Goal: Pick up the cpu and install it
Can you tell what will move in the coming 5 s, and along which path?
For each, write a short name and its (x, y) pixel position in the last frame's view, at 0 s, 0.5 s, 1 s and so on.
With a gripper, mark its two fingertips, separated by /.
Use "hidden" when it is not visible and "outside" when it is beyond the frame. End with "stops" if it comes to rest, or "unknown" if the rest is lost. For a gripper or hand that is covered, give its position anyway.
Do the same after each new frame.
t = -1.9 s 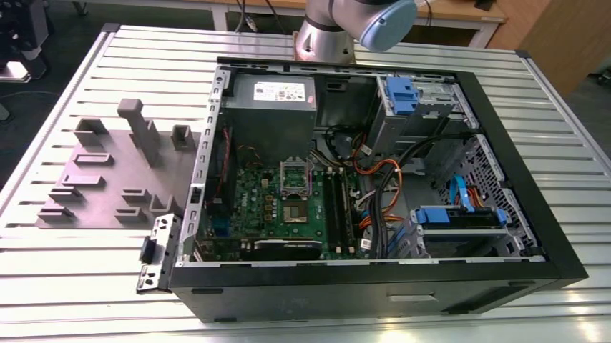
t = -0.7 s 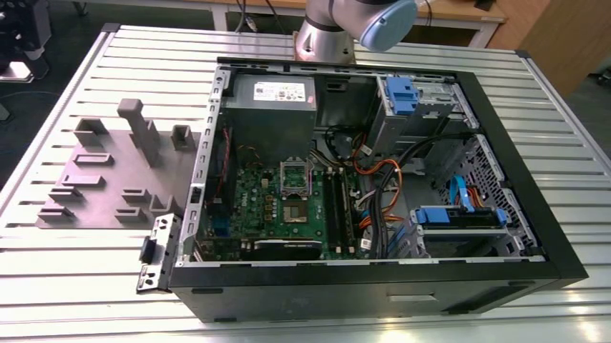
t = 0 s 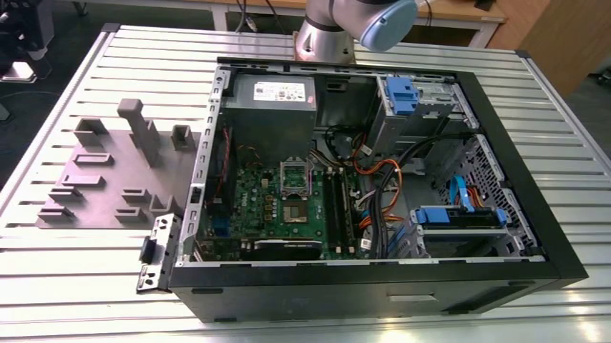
square silver CPU: (18, 71) (19, 72) (20, 72) (22, 72) (24, 72) (25, 72) (27, 72) (28, 73) (30, 73) stops
gripper: (48, 81)/(15, 80) (49, 81)/(16, 80) (50, 81)/(17, 80) (51, 81)/(18, 80) (53, 82)/(20, 80) (54, 82)/(22, 80) (55, 82)/(23, 80) (57, 82)/(25, 80) (59, 82)/(27, 80) stops

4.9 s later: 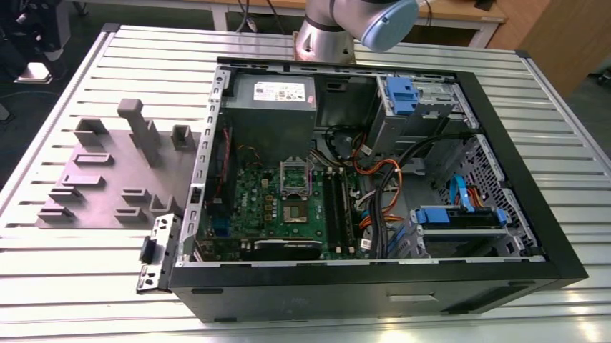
square silver CPU: (33, 73) (35, 73) (37, 73) (38, 73) (39, 73) (40, 73) (43, 73) (45, 73) stops
gripper: (63, 82)/(30, 80) (64, 82)/(31, 80) (65, 82)/(32, 80) (66, 82)/(33, 80) (66, 82)/(34, 80) (69, 82)/(37, 80) (71, 82)/(39, 80) stops

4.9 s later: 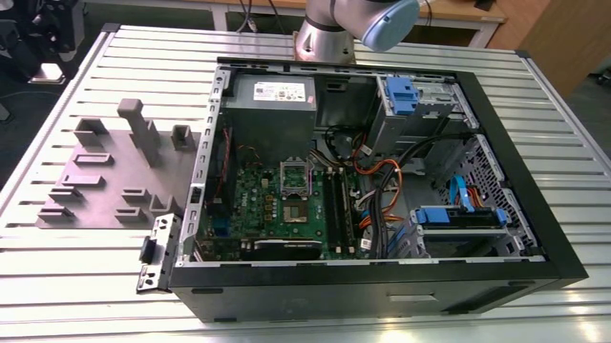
square silver CPU: (48, 73) (49, 73) (51, 74) (52, 74) (52, 75) (52, 75) (52, 75) (53, 75) (58, 76) (62, 77) (63, 79)
gripper: (75, 82)/(43, 81) (76, 82)/(44, 81) (77, 82)/(45, 81) (79, 82)/(47, 81) (79, 83)/(47, 82) (79, 84)/(47, 83) (79, 84)/(47, 83) (80, 84)/(48, 83) (85, 84)/(53, 83) (91, 85)/(59, 83) (90, 87)/(58, 85)

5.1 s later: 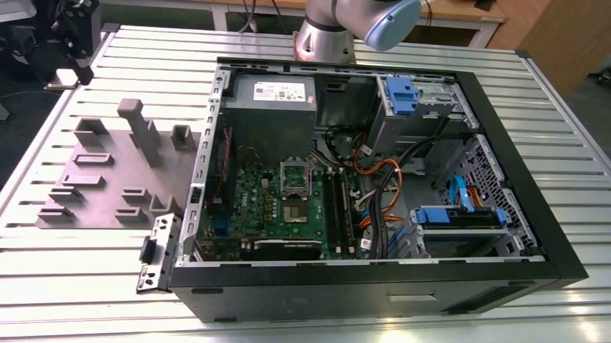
square silver CPU: (63, 79) (69, 80) (79, 81) (93, 82) (93, 85) (93, 87) (97, 89) (105, 90) (111, 91) (115, 92) (116, 94)
gripper: (90, 88)/(57, 87) (94, 90)/(62, 88) (107, 90)/(75, 89) (118, 90)/(87, 89) (119, 92)/(87, 91) (118, 96)/(85, 94) (119, 98)/(86, 97) (130, 98)/(98, 97) (138, 99)/(106, 97) stops

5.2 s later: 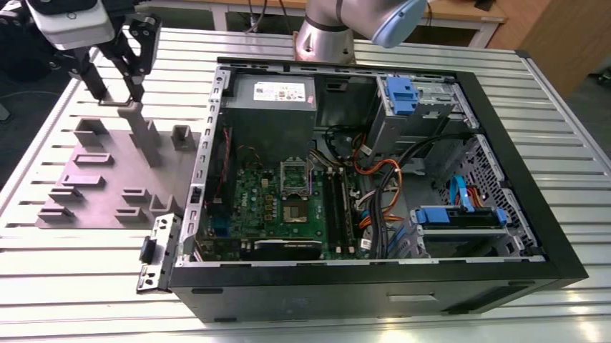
square silver CPU: (116, 95) (122, 95) (128, 95) (129, 96) (129, 96) (129, 96) (130, 96) (132, 96) stops
gripper: (141, 103)/(108, 101) (150, 103)/(118, 101) (152, 103)/(119, 101) (152, 103)/(119, 101) (152, 103)/(119, 102) (152, 104)/(119, 102) (153, 104)/(120, 102) (154, 104)/(122, 102) stops

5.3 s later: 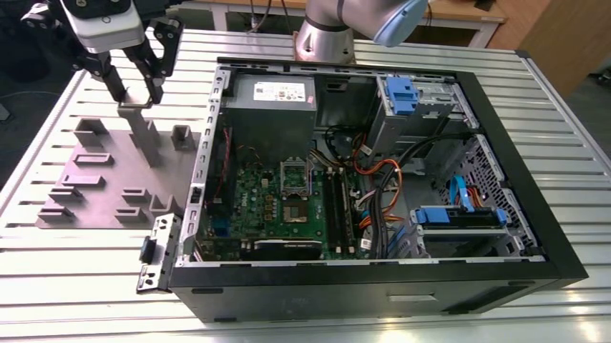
square silver CPU: (136, 97) (138, 97) (138, 97) (138, 97) (140, 97) (144, 97) (148, 98) (151, 100) stops
gripper: (159, 104)/(126, 103) (160, 104)/(127, 103) (161, 104)/(128, 103) (161, 104)/(128, 103) (162, 104)/(130, 103) (167, 104)/(134, 103) (173, 104)/(141, 103) stops

